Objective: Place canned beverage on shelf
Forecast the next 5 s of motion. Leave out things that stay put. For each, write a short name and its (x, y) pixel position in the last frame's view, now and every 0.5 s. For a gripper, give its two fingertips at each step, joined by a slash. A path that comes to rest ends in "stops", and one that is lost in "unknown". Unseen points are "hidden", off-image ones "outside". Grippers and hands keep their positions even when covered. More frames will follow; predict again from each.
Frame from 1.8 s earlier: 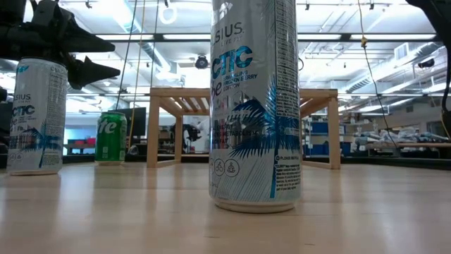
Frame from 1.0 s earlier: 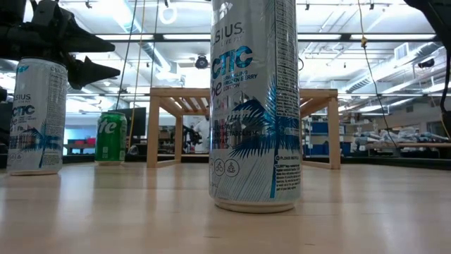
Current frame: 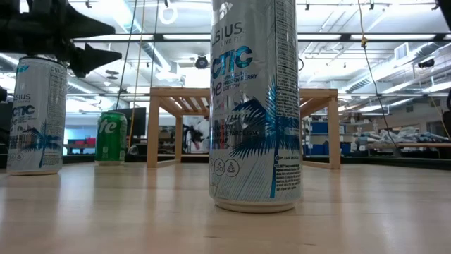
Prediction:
silver and blue Celsius can: (37, 116) (37, 116) (37, 116) (37, 116) (37, 116) (37, 116) (37, 116) (37, 116) (37, 116) (38, 111) (41, 88)
robot's left gripper: (122, 55)/(116, 31) (122, 51)/(111, 25) (99, 21)/outside (90, 50)/(73, 14) (66, 66)/(51, 36) (56, 74)/(36, 45) (58, 86)/(39, 65) (58, 96)/(38, 82) (57, 97)/(38, 85) (52, 96)/(36, 87) (58, 71)/(41, 56)
robot's right gripper: (243, 26)/(243, 26) outside outside outside outside outside outside outside outside outside outside

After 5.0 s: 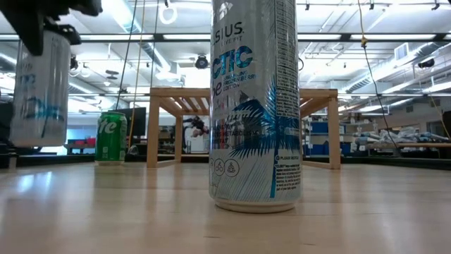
silver and blue Celsius can: (41, 88) (66, 65) (86, 55) (123, 40) (132, 35) (136, 34) (141, 39) (170, 29) (200, 28) (211, 42) (217, 58)
robot's left gripper: (58, 71)/(41, 56) (75, 51)/(62, 31) (91, 43)/(79, 21) (125, 34)/(116, 13) (135, 26)/(124, 5) (139, 26)/(129, 6) (147, 19)/outside outside outside outside outside
robot's right gripper: outside outside outside/(215, 3) (154, 12)/(170, 28) (127, 24)/(147, 38) (130, 26)/(146, 38) (130, 29)/(146, 41) (164, 22)/(179, 32) (192, 18)/(207, 22) (201, 47)/(218, 49) (208, 62)/(225, 63)

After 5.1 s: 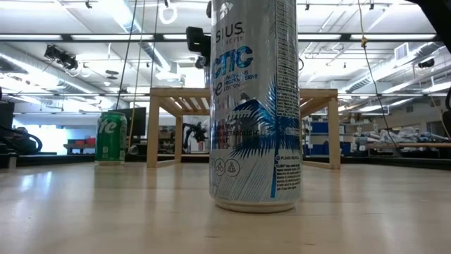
robot's right gripper: (208, 63)/(226, 64) (206, 64)/(228, 65) (202, 63)/(226, 66) (212, 28)/(235, 34) outside outside (214, 12)/(229, 26) (208, 34)/(224, 45) (205, 34)/(221, 45) stops

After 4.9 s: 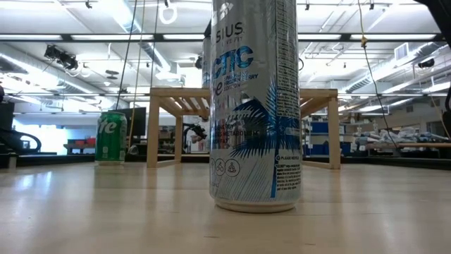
robot's right gripper: (206, 34)/(221, 47) (204, 37)/(219, 49) (208, 41)/(218, 49) (209, 39)/(216, 48) (215, 38)/(217, 45) (224, 34)/(222, 43) (227, 37)/(225, 45) (225, 39)/(223, 45) stops

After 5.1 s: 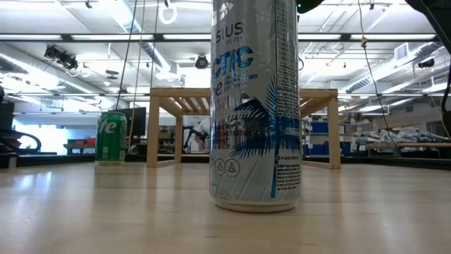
robot's right gripper: (222, 39)/(221, 44) (222, 12)/(223, 23) (223, 27)/(235, 39) (222, 39)/(236, 48) (220, 37)/(234, 48) (222, 41)/(237, 50) (221, 45)/(235, 55) (223, 47)/(233, 55) (222, 44)/(229, 52) stops

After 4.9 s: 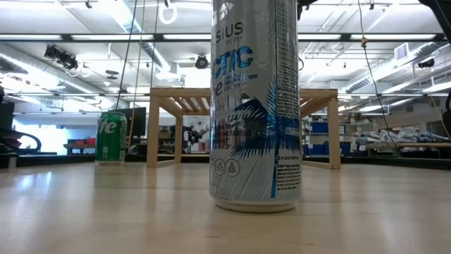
robot's right gripper: (223, 42)/(227, 49) (223, 43)/(226, 50) (222, 42)/(226, 50) (219, 35)/(223, 43) outside outside outside (237, 10)/(263, 33) (249, 61)/(282, 78) (241, 82)/(275, 95) (257, 82)/(289, 90)

